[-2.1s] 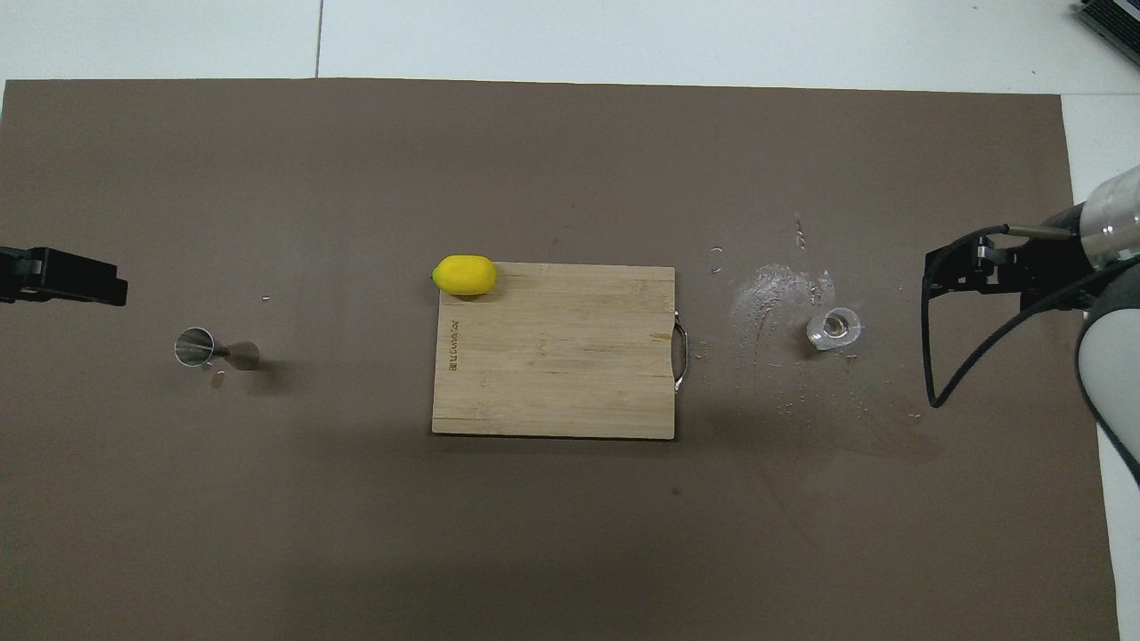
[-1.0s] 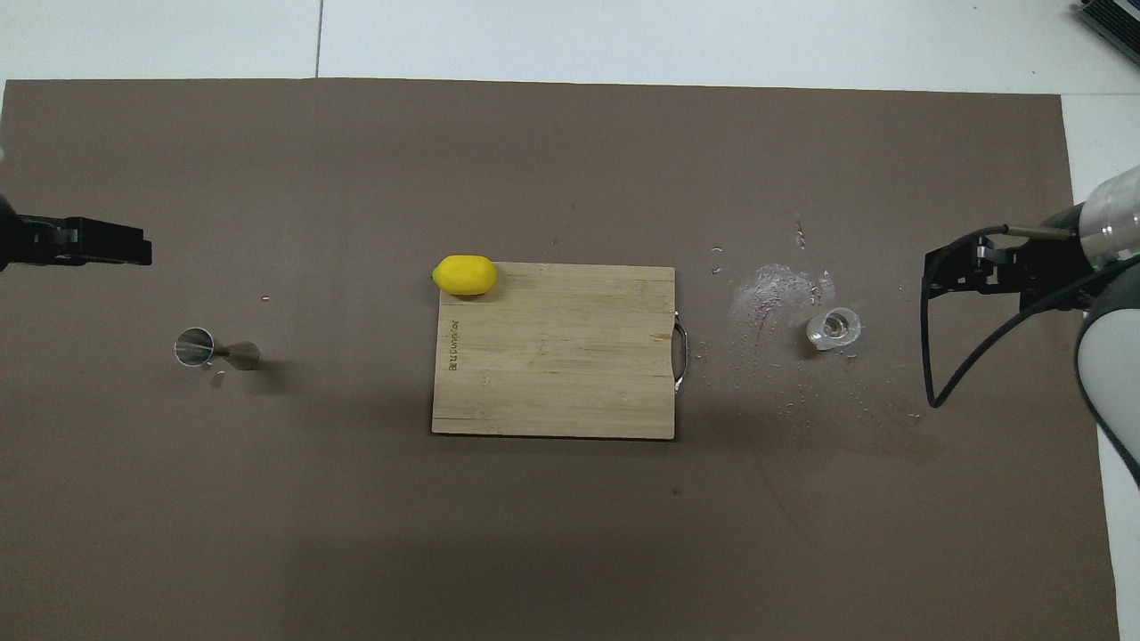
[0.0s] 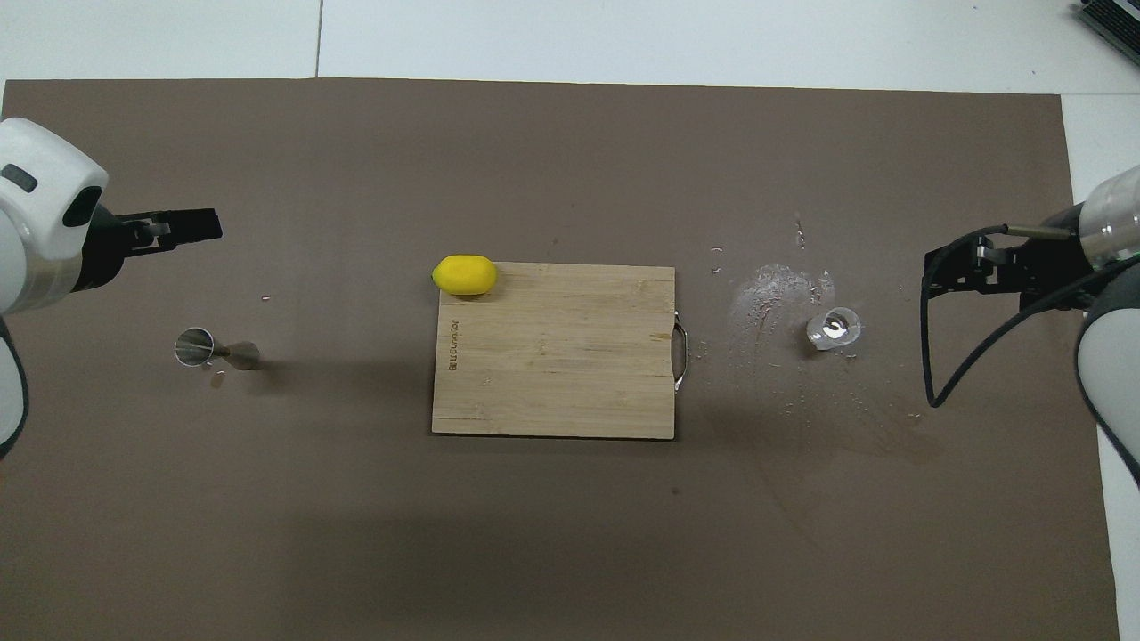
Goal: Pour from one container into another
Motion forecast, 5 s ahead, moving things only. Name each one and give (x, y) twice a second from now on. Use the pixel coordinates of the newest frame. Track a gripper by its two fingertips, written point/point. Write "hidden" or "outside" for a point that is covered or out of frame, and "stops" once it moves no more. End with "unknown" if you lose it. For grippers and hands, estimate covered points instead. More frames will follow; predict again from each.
robot's left gripper: (210, 223)/(126, 238) (263, 297)/(174, 305) (150, 302)/(78, 302) (115, 326)/(79, 290) (128, 361)/(120, 301) (121, 397)/(115, 329) (172, 402)/(167, 336) (222, 385)/(216, 317) (221, 383)/(214, 319) (227, 356)/(225, 340) (226, 352)/(223, 335)

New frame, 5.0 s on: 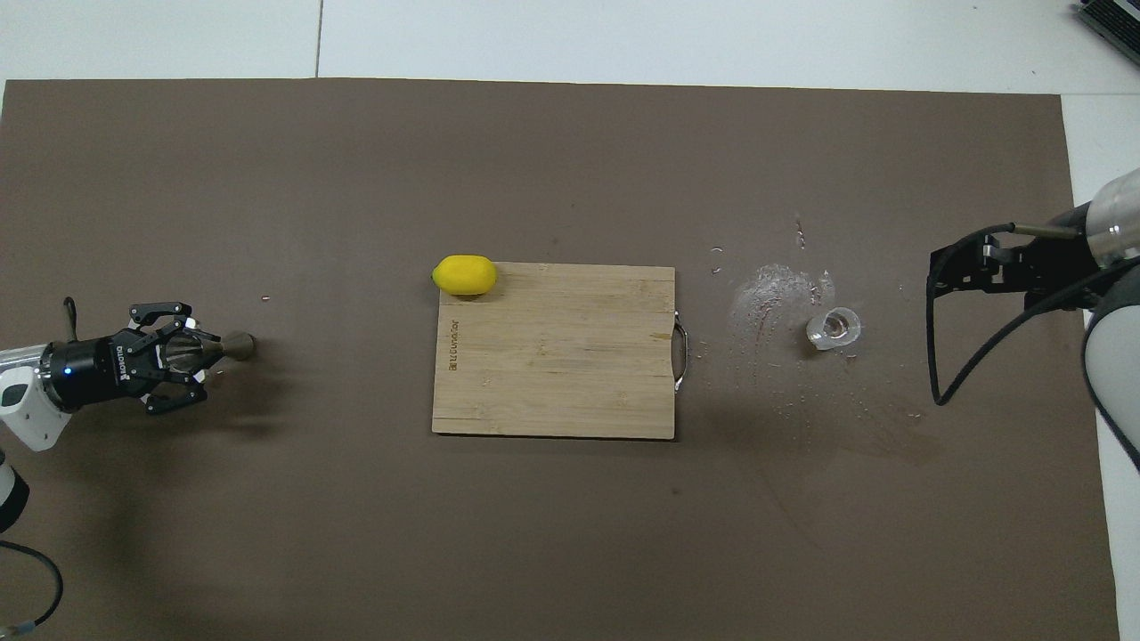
steel jigger: (205, 351) (243, 345) (300, 337) (382, 324) (476, 316) (566, 327) (597, 339) (597, 340) (588, 340) (581, 340) (577, 342)
robot's left gripper: (226, 351)/(223, 335) (266, 341)/(265, 325) (321, 335)/(322, 319) (413, 323)/(414, 306) (513, 307)/(512, 291) (618, 324)/(614, 307) (637, 331)/(631, 315) (638, 334)/(632, 319) (630, 332)/(624, 317) (590, 352)/(564, 293) (546, 371)/(520, 310)
robot's right gripper: (1027, 303)/(934, 287) (1019, 305)/(927, 285) (1019, 305)/(927, 285) (1022, 303)/(929, 282) (1013, 294)/(930, 250) (997, 298)/(941, 231) (928, 305)/(892, 239) (897, 323)/(877, 256) (893, 341)/(877, 279) (888, 356)/(870, 297) (869, 359)/(852, 301)

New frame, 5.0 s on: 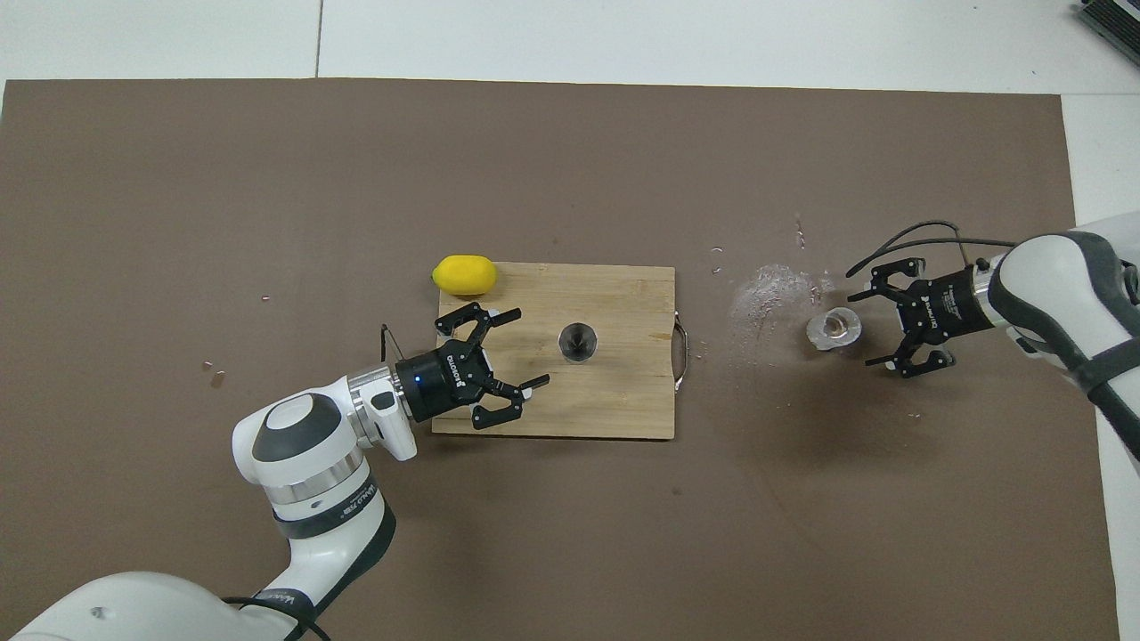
small clear glass: (834, 329) (834, 329) (835, 335) (830, 324) (781, 304) (710, 293) (668, 291) (642, 300) (620, 313) hidden hidden
robot's left gripper: (545, 371)/(519, 311) (478, 384)/(461, 320) (348, 420)/(345, 355) (148, 432)/(157, 360) (35, 440)/(43, 370) (89, 431)/(45, 392) (162, 405)/(88, 390) (155, 308)/(70, 298) (223, 292)/(137, 305) (195, 294)/(109, 301) (142, 301)/(53, 315)
robot's right gripper: (868, 359)/(851, 301) (848, 363)/(830, 306) (838, 353)/(827, 317) (840, 343)/(832, 310) (782, 324)/(776, 289) (709, 313)/(705, 276) (670, 311)/(668, 273) (646, 325)/(641, 287) (629, 331)/(619, 294) (628, 329)/(615, 293) (623, 328)/(607, 293)

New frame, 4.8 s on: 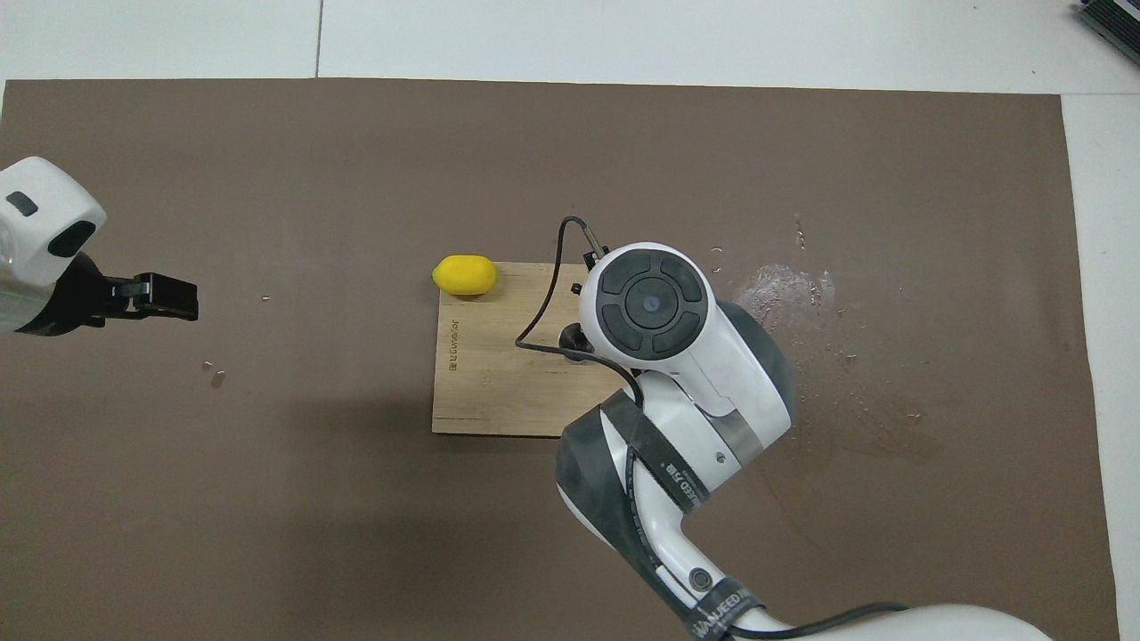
small clear glass: hidden hidden hidden hidden hidden hidden (611, 317) (643, 309) (719, 319) (782, 333) (782, 346)
robot's left gripper: (189, 309)/(101, 316) (91, 298)/(0, 317) (108, 281)/(17, 302) (138, 280)/(50, 304) (154, 294)/(65, 317) (157, 295)/(68, 317) (158, 295)/(69, 317) (147, 295)/(58, 318) (142, 284)/(53, 308) (133, 277)/(45, 302) (134, 292)/(44, 308)
robot's right gripper: (623, 329)/(608, 294) (620, 330)/(604, 295) (619, 330)/(602, 296) (621, 328)/(604, 294) (625, 325)/(606, 291) (615, 332)/(600, 296) (618, 332)/(608, 294) (649, 327)/(646, 291) (717, 338)/(715, 304) (783, 351)/(781, 318) (782, 363)/(780, 330)

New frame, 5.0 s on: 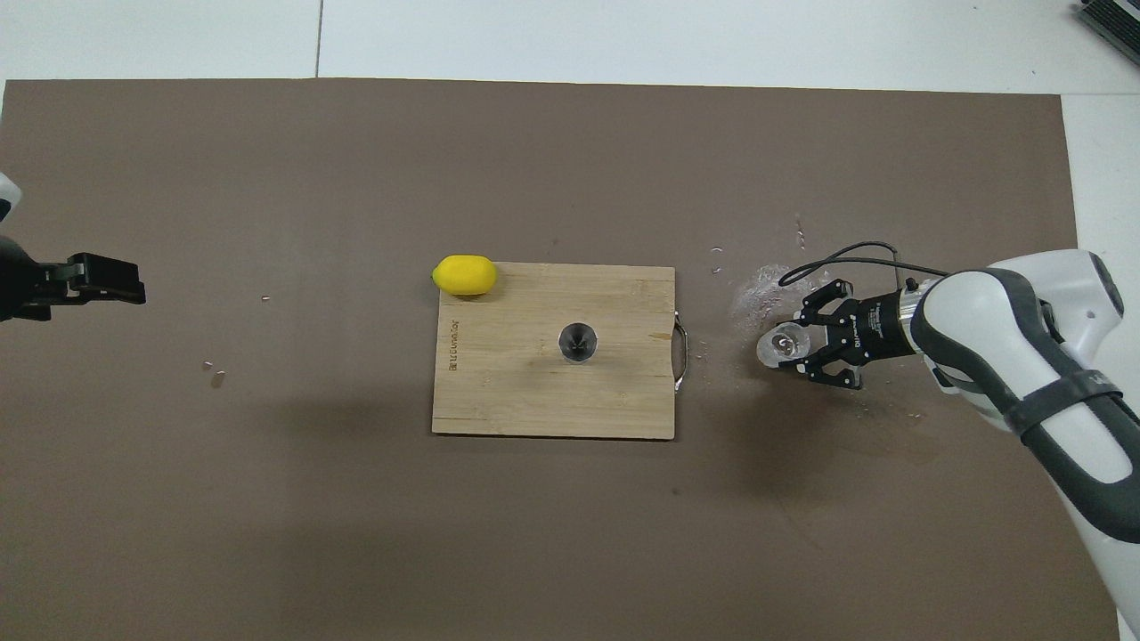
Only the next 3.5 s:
robot's left gripper: (134, 291)/(44, 308) (144, 292)/(54, 306) (154, 293)/(65, 305) (155, 293)/(65, 305) (173, 294)/(83, 303) (179, 292)/(91, 305) stops
robot's right gripper: (782, 362)/(780, 329) (784, 370)/(781, 326) (807, 368)/(803, 304) (843, 376)/(820, 311) (859, 354)/(796, 320) (953, 316)/(868, 291) (1042, 319)/(944, 294) (1043, 322)/(945, 304)

